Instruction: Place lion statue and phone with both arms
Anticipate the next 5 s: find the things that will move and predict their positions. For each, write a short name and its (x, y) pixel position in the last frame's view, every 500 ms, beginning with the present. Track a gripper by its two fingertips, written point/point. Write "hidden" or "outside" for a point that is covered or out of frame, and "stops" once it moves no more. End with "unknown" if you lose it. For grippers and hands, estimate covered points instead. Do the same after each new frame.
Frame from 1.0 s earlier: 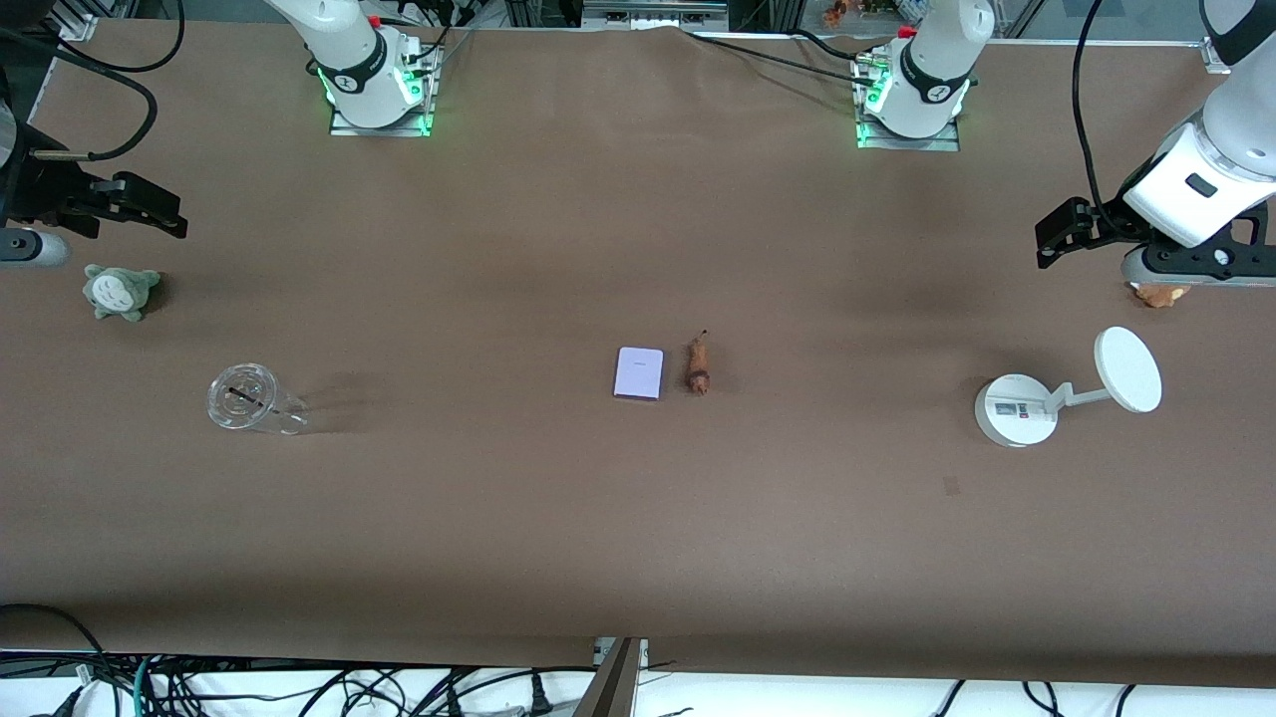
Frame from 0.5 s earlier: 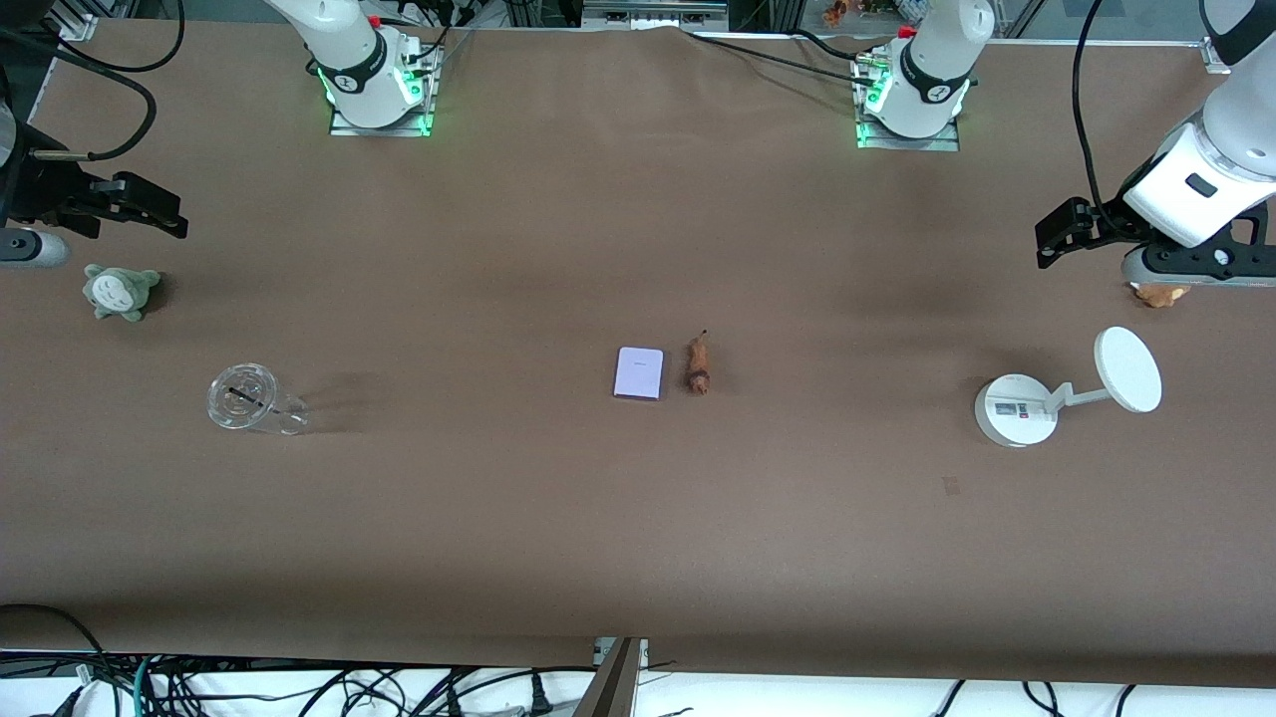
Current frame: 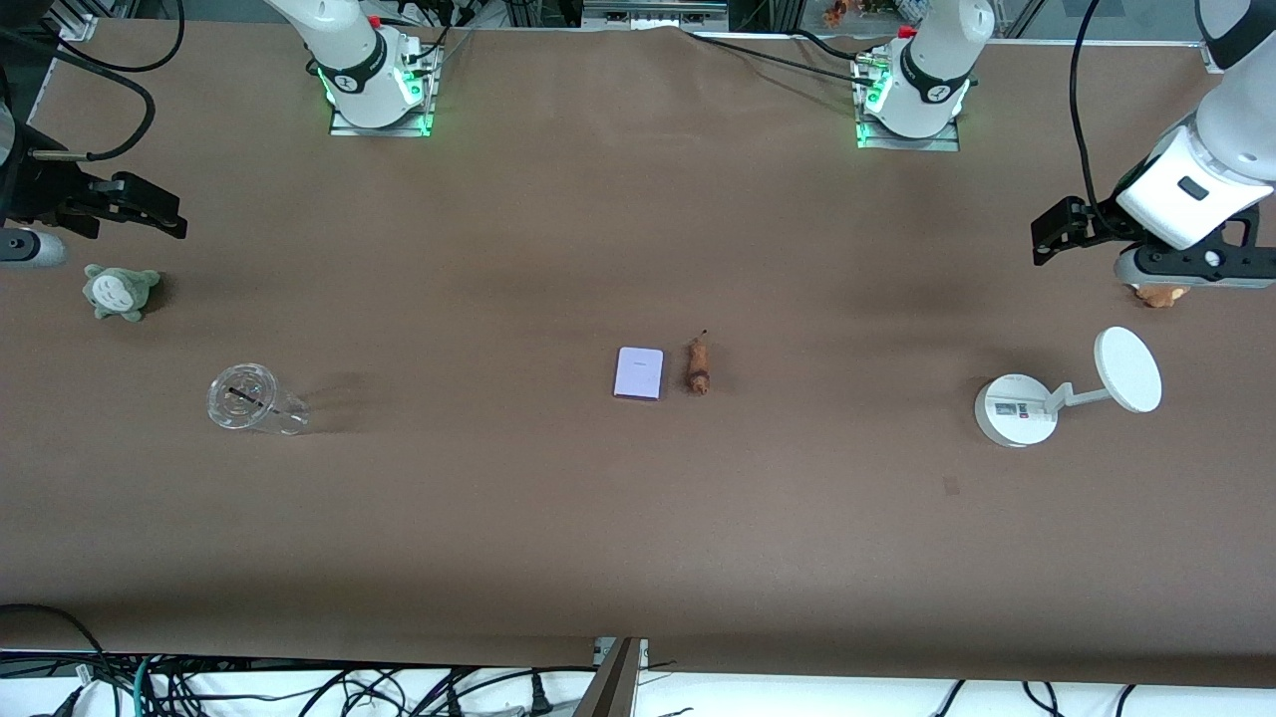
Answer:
brown lion statue: (698, 364) (698, 364) (698, 364) hidden hidden hidden hidden hidden hidden hidden (951, 396)
robot's left gripper: (1039, 258)/(1119, 261) (965, 261)/(1037, 268) (844, 315)/(908, 318) (711, 350)/(767, 356) (680, 360)/(733, 363) (682, 371)/(715, 374) (699, 378)/(719, 379) (809, 391)/(832, 388) (900, 403)/(923, 400) (946, 402)/(970, 401) (945, 407)/(966, 407)
robot's right gripper: (101, 231)/(181, 232) (120, 249)/(196, 249) (146, 275)/(219, 275) (170, 302)/(242, 300) (260, 355)/(326, 352) (341, 382)/(404, 379) (420, 392)/(478, 391) (492, 384)/(547, 389) (572, 367)/(624, 376) (616, 353)/(667, 360) (618, 352)/(668, 359)

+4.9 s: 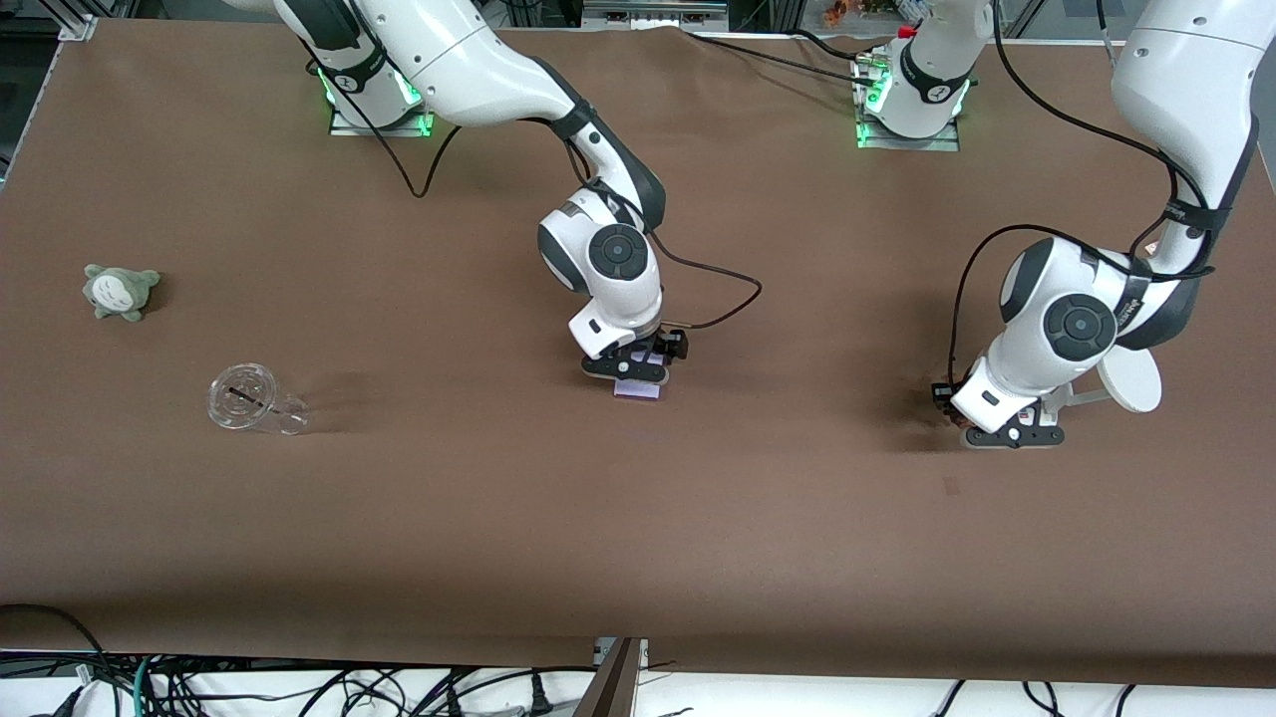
lavender folded phone: (638, 372) (638, 372) (604, 387) (539, 416) (475, 440) (416, 440) (384, 433) (376, 419) stops
robot's left gripper: (947, 408)/(969, 408) (936, 402)/(957, 402) (933, 401)/(967, 401) (936, 401)/(992, 400) (962, 390)/(1027, 389) (1010, 363)/(1084, 355) (1062, 354)/(1143, 346) (1044, 309)/(1131, 306) (1049, 305)/(1131, 306) (1064, 275)/(1143, 275) (1061, 274)/(1140, 275)
robot's right gripper: (618, 352)/(668, 359) (619, 356)/(669, 361) (623, 357)/(666, 361) (571, 385)/(617, 386) (441, 424)/(489, 425) (385, 424)/(432, 427) (353, 413)/(400, 413) (349, 402)/(396, 401) (326, 413)/(383, 410) (227, 389)/(297, 385) (142, 331)/(219, 327)

